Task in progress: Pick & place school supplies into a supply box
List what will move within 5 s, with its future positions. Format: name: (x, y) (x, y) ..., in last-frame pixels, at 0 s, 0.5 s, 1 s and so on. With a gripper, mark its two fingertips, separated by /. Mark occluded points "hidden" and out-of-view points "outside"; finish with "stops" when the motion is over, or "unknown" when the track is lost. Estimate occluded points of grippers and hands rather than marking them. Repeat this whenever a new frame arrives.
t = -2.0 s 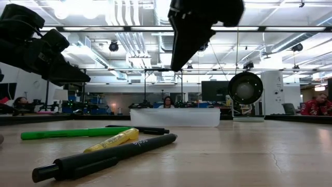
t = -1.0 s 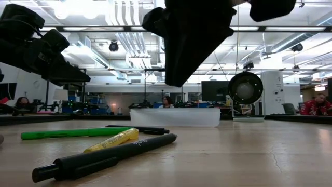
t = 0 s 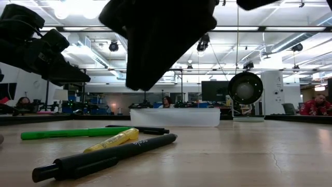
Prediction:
black pen with white logo: (105, 157) (105, 157) (105, 157) (105, 157) (105, 157) (106, 154) (106, 155) (106, 154) (107, 136) (107, 113) (108, 90)
yellow highlighter: (111, 143) (111, 143) (111, 143) (111, 143) (111, 143) (107, 143) (103, 144) stops
robot's right gripper: (137, 87)/(131, 87) (135, 100)/(129, 99) (159, 112)/(152, 111) (165, 123)/(157, 121) (161, 131)/(153, 129) (164, 139)/(156, 137) (168, 147)/(160, 145) (168, 147)/(163, 146) (166, 145)/(164, 145) (167, 120)/(165, 120) (155, 94)/(154, 94)

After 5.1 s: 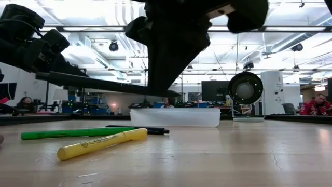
black pen with white logo: (108, 86) (116, 89) (136, 84) (149, 81) (159, 79) (170, 81) (176, 85) stops
robot's right gripper: (153, 93)/(152, 93) (152, 93)/(151, 93) (160, 84)/(160, 84) (167, 79)/(167, 79) (175, 83)/(175, 82) (185, 86)/(185, 85) (191, 89)/(191, 88) (189, 89)/(190, 88) stops

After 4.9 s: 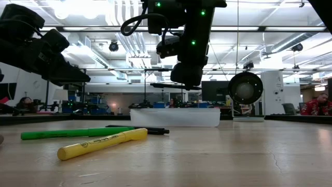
robot's right gripper: (188, 89)/(188, 88) (187, 90)/(188, 88) (187, 90)/(188, 86) (181, 86)/(183, 83) (166, 90)/(168, 89) (149, 94)/(152, 95) (137, 104)/(141, 105) (139, 108)/(142, 108) (133, 115)/(136, 116) (133, 116)/(137, 116) (139, 122)/(142, 122)

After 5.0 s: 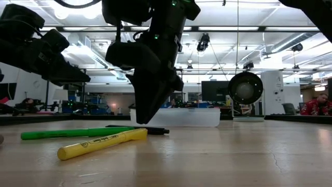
black click pen: (137, 130) (137, 130) (134, 130) (132, 130) (132, 130) (133, 128) (133, 114) (136, 100) (140, 87) (150, 83) (161, 84)
robot's right gripper: (139, 122)/(142, 122) (141, 127)/(144, 127) (139, 133)/(143, 133) (141, 134)/(142, 134) (142, 134)/(143, 134) (144, 130)/(145, 130) (142, 114)/(143, 114) (142, 98)/(143, 98) (149, 88)/(150, 88) (159, 88)/(160, 87) (170, 88)/(170, 87)

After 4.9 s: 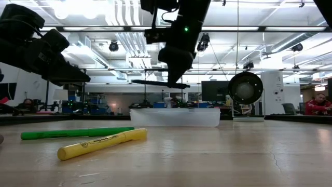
black click pen: (161, 84) (163, 86) (169, 93) (172, 99) (172, 99) (172, 99) (171, 99) hidden hidden hidden hidden
robot's right gripper: (169, 86)/(169, 85) (171, 89)/(172, 88) (180, 99)/(181, 98) (179, 102)/(180, 101) (179, 102)/(180, 101) (179, 102)/(179, 101) (177, 101)/(178, 100) (177, 102)/(178, 100) (176, 102)/(179, 99) (171, 97)/(174, 94) (163, 91)/(165, 89)

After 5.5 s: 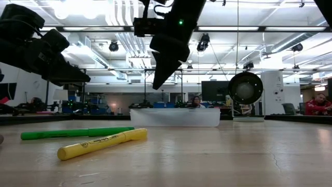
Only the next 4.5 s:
robot's right gripper: (154, 88)/(155, 86) (151, 85)/(152, 83) (159, 82)/(157, 80) (157, 92)/(152, 88) (138, 84)/(132, 80) (113, 75)/(106, 71) (133, 86)/(122, 82) (134, 100)/(120, 96) (141, 112)/(120, 107) (140, 115)/(119, 109)

